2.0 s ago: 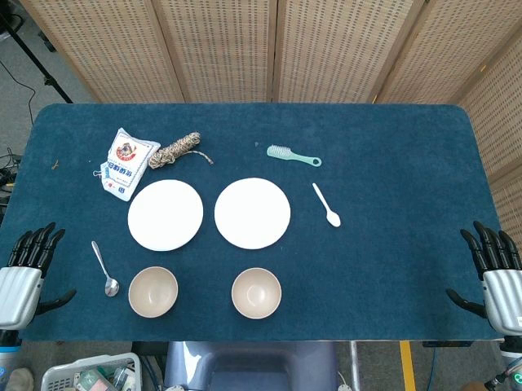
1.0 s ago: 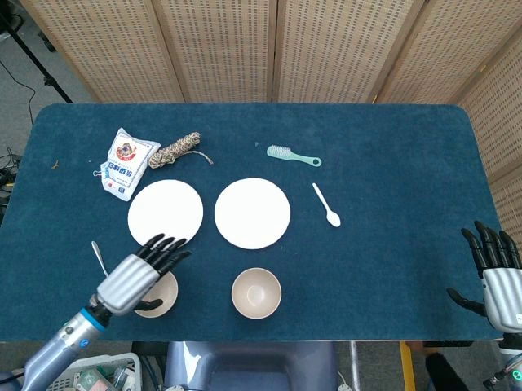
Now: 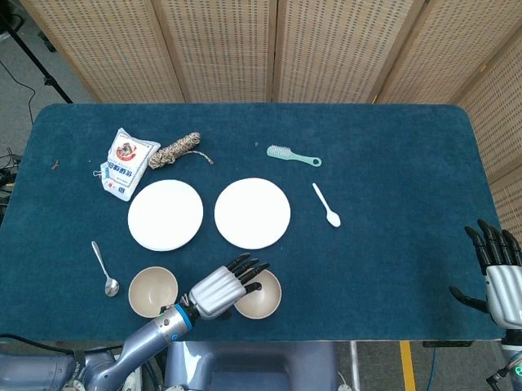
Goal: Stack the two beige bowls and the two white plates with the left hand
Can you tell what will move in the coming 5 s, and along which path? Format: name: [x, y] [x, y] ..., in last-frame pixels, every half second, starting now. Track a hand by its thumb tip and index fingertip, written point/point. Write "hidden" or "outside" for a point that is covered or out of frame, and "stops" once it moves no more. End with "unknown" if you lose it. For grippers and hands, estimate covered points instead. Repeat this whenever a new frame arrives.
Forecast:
beige bowl: [256, 293] [258, 289] [243, 277] [201, 271] [149, 286] [148, 291] stops
left robot hand: [231, 314]/[261, 287] [242, 305]/[259, 290] [228, 293]/[242, 279] [185, 289]/[198, 274] [132, 304]/[146, 289] [132, 309]/[145, 293] [130, 313]/[161, 277] [121, 313]/[148, 272] [121, 334]/[147, 294] stops
right robot hand: [449, 288]/[466, 226] [446, 289]/[461, 228] [444, 290]/[458, 229] [441, 292]/[452, 231] [437, 293]/[448, 233] [438, 293]/[449, 232] [438, 293]/[449, 232] [435, 294]/[444, 234] stops

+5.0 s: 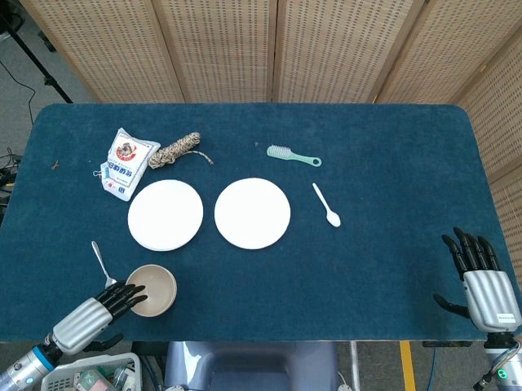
left robot hand: [123, 336]/[148, 296] [113, 307]/[129, 263] [135, 263]/[151, 219] [165, 246]/[181, 203] [181, 248]/[199, 206] [201, 247]/[220, 207] [216, 244]/[236, 207] [223, 243]/[243, 207] [230, 241]/[248, 211] [233, 237]/[243, 225] [225, 222]/[232, 214]

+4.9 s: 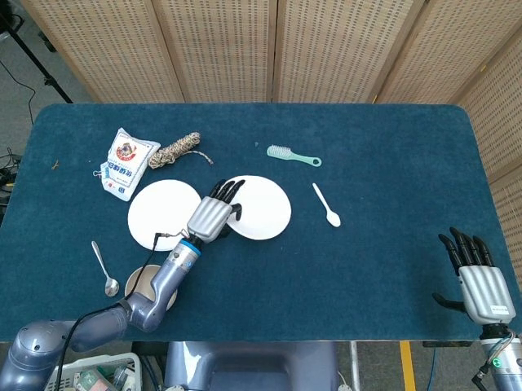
white plate: [254, 208] [225, 195] [191, 187] [168, 194] [158, 209] [158, 215] stops
left robot hand: [231, 228]/[238, 219] [203, 200]/[209, 194] [169, 187]/[174, 183] [143, 202]/[148, 195] [127, 230]/[135, 218] [118, 236]/[130, 202] [118, 251]/[131, 210] [128, 259]/[141, 217] [137, 263]/[152, 223] [135, 265]/[150, 226] [120, 248]/[131, 204]
right robot hand: [432, 294]/[439, 235] [430, 295]/[436, 236] [428, 297]/[432, 238] [425, 299]/[429, 240] [423, 301]/[427, 241] stops

